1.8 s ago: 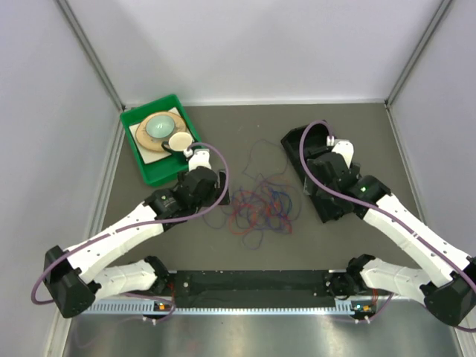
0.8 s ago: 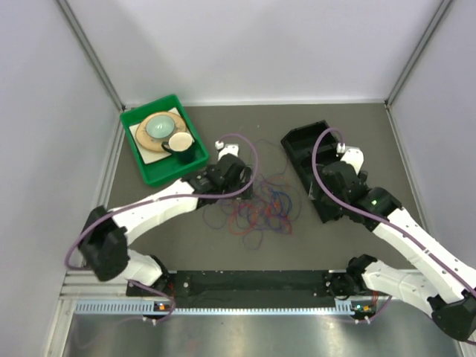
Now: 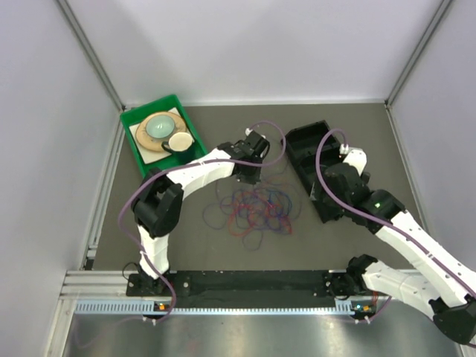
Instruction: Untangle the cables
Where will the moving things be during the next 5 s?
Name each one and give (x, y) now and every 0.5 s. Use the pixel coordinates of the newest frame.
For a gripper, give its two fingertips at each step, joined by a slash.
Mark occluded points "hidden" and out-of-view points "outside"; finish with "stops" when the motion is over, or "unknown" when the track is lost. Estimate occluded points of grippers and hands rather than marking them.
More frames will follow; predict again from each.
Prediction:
blue cable: (278, 205) (280, 202) (282, 206) (284, 208) (287, 192) (286, 195) (286, 200) (288, 198) (287, 197) (286, 199) (286, 191)
red cable: (251, 211) (250, 210) (250, 210) (250, 210) (249, 204) stops
red cable: (267, 209) (267, 209) (268, 210) (267, 210) (275, 196) (276, 196) (275, 199) stops
robot's left gripper: (253, 182)/(253, 182) (248, 144)/(248, 144) (237, 155)/(237, 155) (233, 153)/(233, 153) (204, 152)/(204, 152) (201, 163)/(206, 161) (201, 159)/(224, 156) (253, 189)/(272, 190) (262, 193)/(262, 193) (255, 183)/(255, 183) (247, 179)/(247, 179)
robot's right gripper: (316, 188)/(345, 192) (302, 188)/(329, 192) (275, 200)/(294, 200) (273, 206)/(275, 206) (285, 163)/(286, 163) (279, 161)/(282, 160) (285, 170)/(308, 171) (305, 192)/(322, 197) (298, 189)/(318, 194) (287, 188)/(302, 191) (294, 186)/(296, 186)

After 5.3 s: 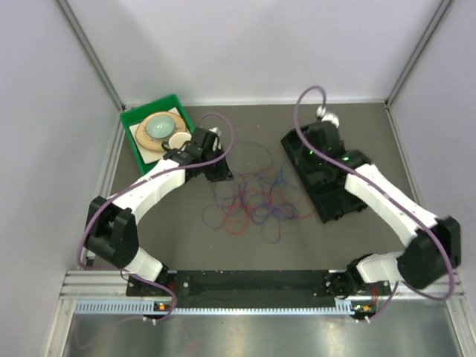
blue cable: (285, 184) (304, 99) (315, 86) (319, 110) (317, 121) (314, 131) (311, 137) (309, 141) (312, 142) hidden (312, 142)
robot's left gripper: (233, 178)/(233, 178) (226, 189)/(226, 189) (220, 191)/(241, 185) (209, 163)/(232, 160) (204, 166)/(228, 163) (201, 168)/(226, 164) (199, 171)/(224, 167) (198, 173)/(223, 170) (197, 174)/(221, 171) (189, 183)/(214, 179) (186, 181)/(212, 178)
robot's right gripper: (297, 156)/(298, 157) (322, 75)/(323, 75) (340, 63)/(341, 63) (333, 82)/(334, 82) (326, 97)/(327, 97) (328, 103)/(329, 103) (320, 121)/(320, 121) (314, 129)/(323, 131) (321, 107)/(337, 112) (278, 191)/(297, 190) (253, 194)/(269, 187)

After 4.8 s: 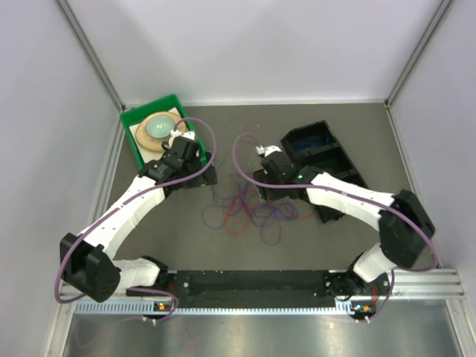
red cable: (245, 202) (245, 202) (245, 202) (239, 198) (241, 202) (240, 202) (239, 202) (239, 202) (239, 202) (233, 202) (229, 204)
robot's left gripper: (189, 183)/(214, 179) (185, 181)/(210, 177) (185, 183)/(211, 179) (188, 187)/(213, 182) (211, 192)/(234, 189) (250, 165)/(270, 162) (250, 169)/(269, 162) (254, 175)/(270, 164) (262, 175)/(268, 170) (246, 165)/(246, 165) (200, 176)/(200, 176)
robot's right gripper: (260, 196)/(276, 191) (249, 186)/(256, 183) (259, 153)/(260, 153) (281, 112)/(281, 112) (282, 182)/(282, 182) (296, 171)/(296, 171) (296, 176)/(296, 176) (294, 179)/(295, 179) (294, 180)/(294, 180) (296, 176)/(297, 176) (308, 92)/(309, 92)

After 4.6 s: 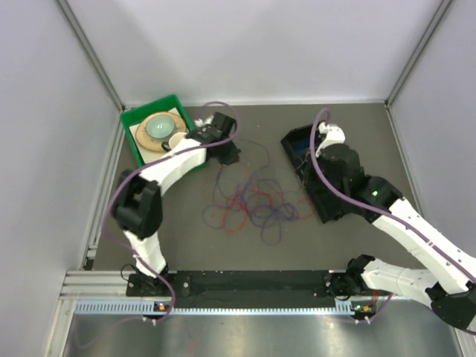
purple cable: (254, 198) (255, 195) (256, 193) (257, 191) (257, 191) (257, 186) (256, 169) (254, 162) (254, 162) (251, 162) (248, 162)
robot's left gripper: (238, 160)/(238, 160) (196, 181)/(196, 181) (186, 188)/(186, 188) (203, 159)/(226, 158) (243, 159)/(263, 170) (260, 151)/(260, 151) (251, 82)/(251, 82) (246, 68)/(246, 68) (247, 69)/(247, 69) (228, 67)/(228, 67) (215, 74)/(215, 74)
robot's right gripper: (297, 169)/(298, 169) (312, 76)/(313, 76) (325, 30)/(325, 30) (290, 87)/(291, 87) (302, 84)/(302, 84) (306, 96)/(313, 96) (294, 139)/(320, 142) (264, 160)/(286, 160) (251, 165)/(266, 164) (269, 133)/(270, 133) (272, 112)/(286, 109)

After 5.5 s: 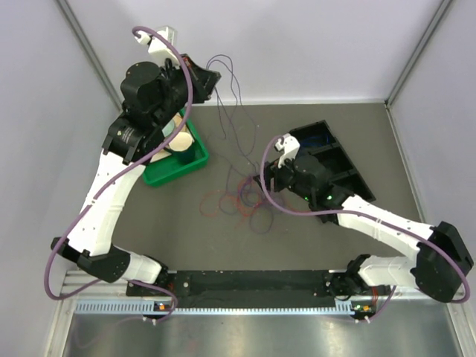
red cable: (232, 202) (232, 202) (241, 202) (254, 210) (255, 219) stops
purple cable: (246, 162) (246, 159) (245, 154) (252, 160) (255, 172) (258, 180) (259, 183) (260, 184) (258, 184) (253, 183) (253, 183)
robot's left gripper: (218, 73)/(218, 73) (218, 73)/(218, 73) (213, 95)/(213, 95) (216, 107)/(216, 107) (218, 113)/(218, 113) (235, 141)/(235, 141) (246, 149)/(246, 149) (247, 146)/(247, 146) (245, 145)/(245, 145) (217, 139)/(217, 139) (222, 140)/(222, 140)
robot's right gripper: (253, 176)/(269, 167) (251, 159)/(251, 158) (273, 92)/(274, 92) (263, 105)/(264, 105) (278, 90)/(279, 90) (262, 144)/(262, 144) (259, 137)/(260, 137) (249, 147)/(260, 145) (245, 150)/(260, 148) (269, 172)/(286, 169) (270, 224)/(281, 214)

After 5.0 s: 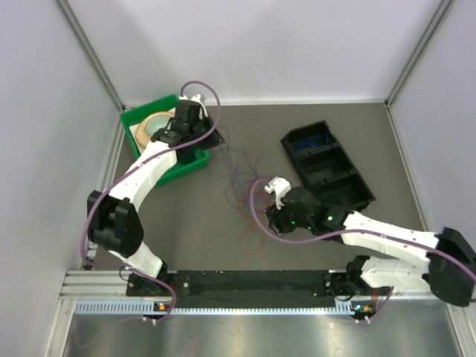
red cable: (255, 219) (255, 219) (256, 212) (256, 166) (254, 92) (286, 98) (305, 132) (308, 135) (315, 144) (325, 150) (326, 152)
red cable: (277, 200) (277, 200) (275, 200) (268, 201) (265, 204) stops
purple cable: (253, 183) (253, 183) (252, 184) (252, 190) (253, 200) stops
robot's left gripper: (223, 141)/(223, 141) (224, 144)/(224, 144) (224, 144)/(224, 144) (219, 155)/(237, 151) (228, 142)/(243, 140) (225, 153)/(241, 151) stops
robot's right gripper: (269, 225)/(280, 215) (267, 224)/(275, 215) (270, 217)/(271, 217) (285, 130)/(286, 129) (282, 59)/(282, 59) (301, 70)/(302, 69) (327, 98)/(328, 97) (323, 109)/(324, 109) (337, 121)/(337, 121) (347, 126)/(347, 126) (336, 143)/(336, 143)

